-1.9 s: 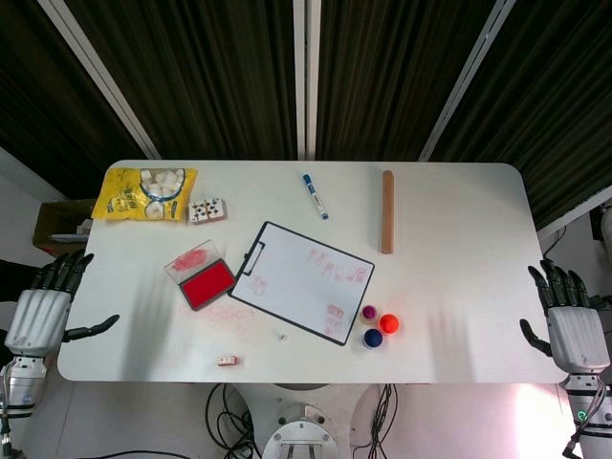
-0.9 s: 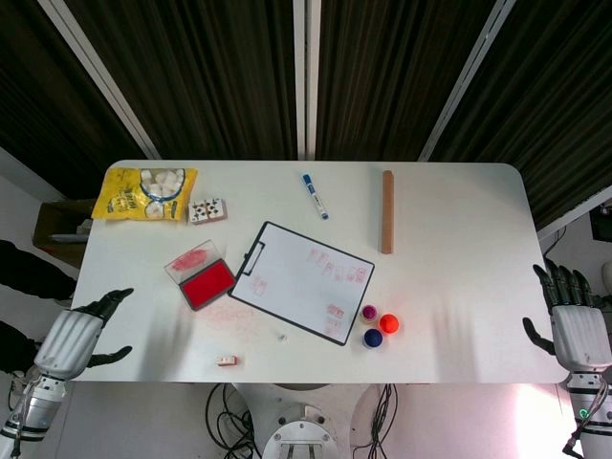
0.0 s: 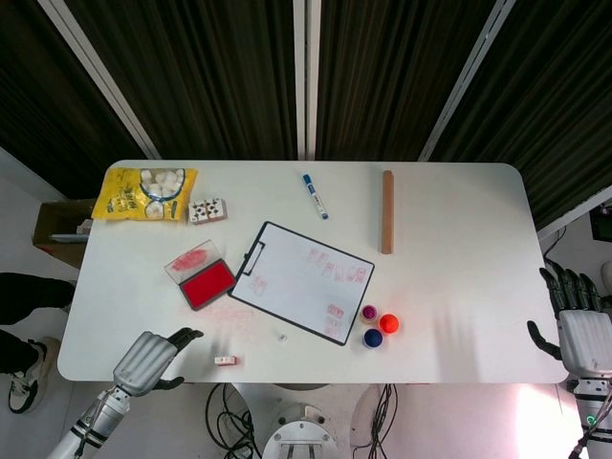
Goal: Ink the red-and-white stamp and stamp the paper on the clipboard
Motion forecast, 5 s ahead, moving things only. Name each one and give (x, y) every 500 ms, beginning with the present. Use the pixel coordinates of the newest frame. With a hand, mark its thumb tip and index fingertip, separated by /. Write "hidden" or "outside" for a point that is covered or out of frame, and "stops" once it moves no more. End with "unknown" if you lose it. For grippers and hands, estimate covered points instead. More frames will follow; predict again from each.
red-and-white stamp: (227, 360) (227, 360) (227, 360) (224, 359) (223, 359) (223, 359) (223, 359) (223, 360) (226, 360) (228, 354) (222, 322)
left robot hand: (184, 380)/(203, 334) (207, 373)/(229, 329) (219, 368)/(241, 326) (218, 362)/(239, 321) (220, 367)/(240, 332) (219, 370)/(236, 346) (222, 368)/(237, 348) (224, 366)/(238, 350) (226, 365)/(237, 351) (227, 360)/(233, 345) (225, 329)/(227, 314)

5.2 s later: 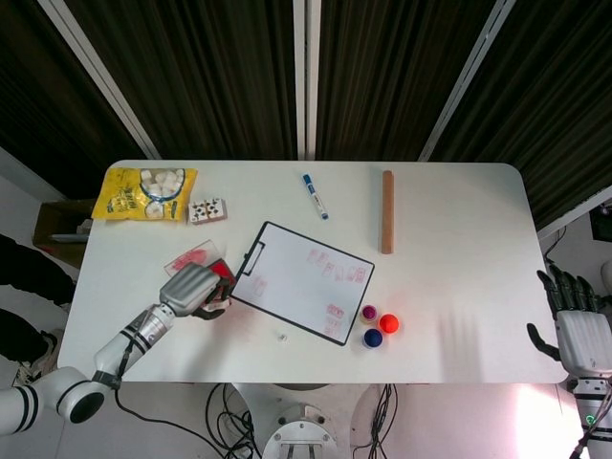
red-and-white stamp: (218, 305) (209, 287) (204, 284) (204, 285) (203, 283) (222, 285) (248, 287) (270, 288) (271, 289) (269, 288) (265, 288)
left robot hand: (224, 311)/(225, 296) (213, 292)/(213, 279) (210, 288)/(208, 275) (209, 289)/(208, 277) (208, 287)/(206, 275) (226, 288)/(225, 277) (252, 291)/(252, 280) (275, 292)/(275, 281) (276, 293)/(275, 281) (274, 293)/(272, 282) (270, 292)/(268, 281)

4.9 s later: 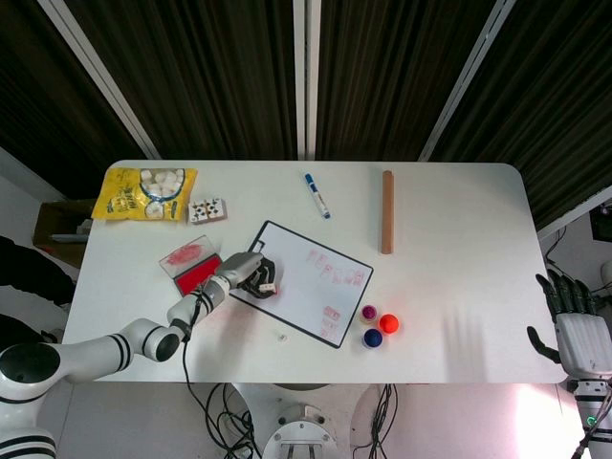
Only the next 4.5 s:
red-and-white stamp: (268, 288) (255, 287) (210, 316) (212, 313) (213, 310) (212, 310) (207, 308) stops
left robot hand: (273, 293)/(271, 281) (261, 292)/(259, 280) (215, 320)/(213, 309) (217, 317)/(214, 305) (218, 314)/(216, 302) (217, 314)/(217, 303) (215, 313)/(220, 302) (217, 312)/(223, 297) (204, 306)/(209, 277) (146, 292)/(133, 243)
right robot hand: (529, 327)/(536, 274) (525, 326)/(532, 273) (517, 328)/(522, 276) (519, 328)/(523, 276) (520, 328)/(525, 277) (520, 329)/(525, 277) (521, 330)/(526, 277) (522, 329)/(527, 277) (526, 327)/(533, 275) (539, 325)/(549, 273)

